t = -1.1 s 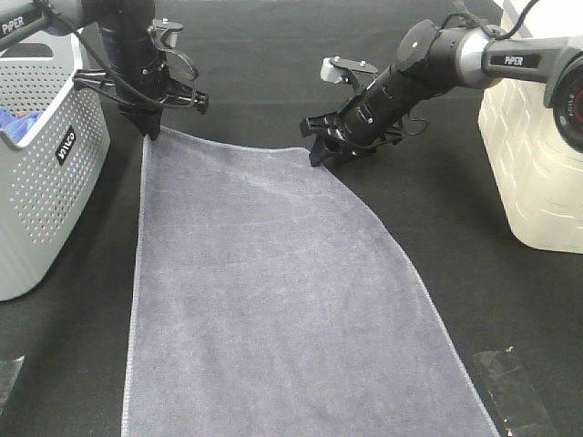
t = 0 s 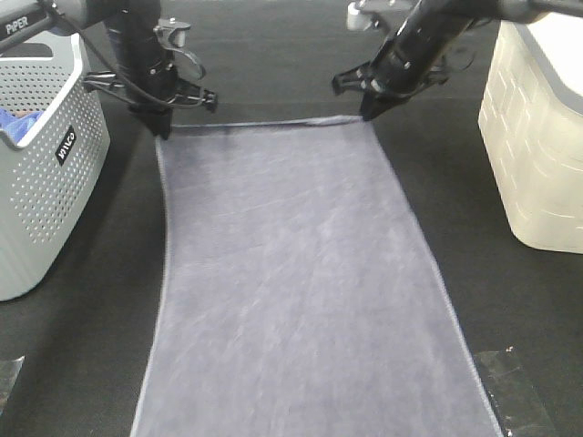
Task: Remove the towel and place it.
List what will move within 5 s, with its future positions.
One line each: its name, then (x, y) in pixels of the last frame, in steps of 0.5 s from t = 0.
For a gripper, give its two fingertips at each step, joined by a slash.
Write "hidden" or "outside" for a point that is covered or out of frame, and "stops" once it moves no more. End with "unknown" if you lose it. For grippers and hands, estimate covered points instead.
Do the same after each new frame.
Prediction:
gray towel: (304, 301) (315, 280) (326, 248) (327, 255) (328, 266) (329, 271) stops
left gripper: (166, 139)/(161, 136) (190, 91)/(186, 88) (207, 60)/(204, 57) (211, 74)/(209, 70) (218, 93)/(216, 89) (221, 83)/(218, 78) (221, 55)/(214, 48) (221, 28)/(211, 17) outside outside outside
right gripper: (366, 121)/(363, 116) (388, 78)/(385, 73) (393, 30)/(390, 26) (378, 56)/(376, 52) (364, 85)/(363, 80) (361, 84)/(358, 79) (364, 66)/(357, 60) (368, 48)/(356, 41) (404, 31)/(369, 28) outside outside

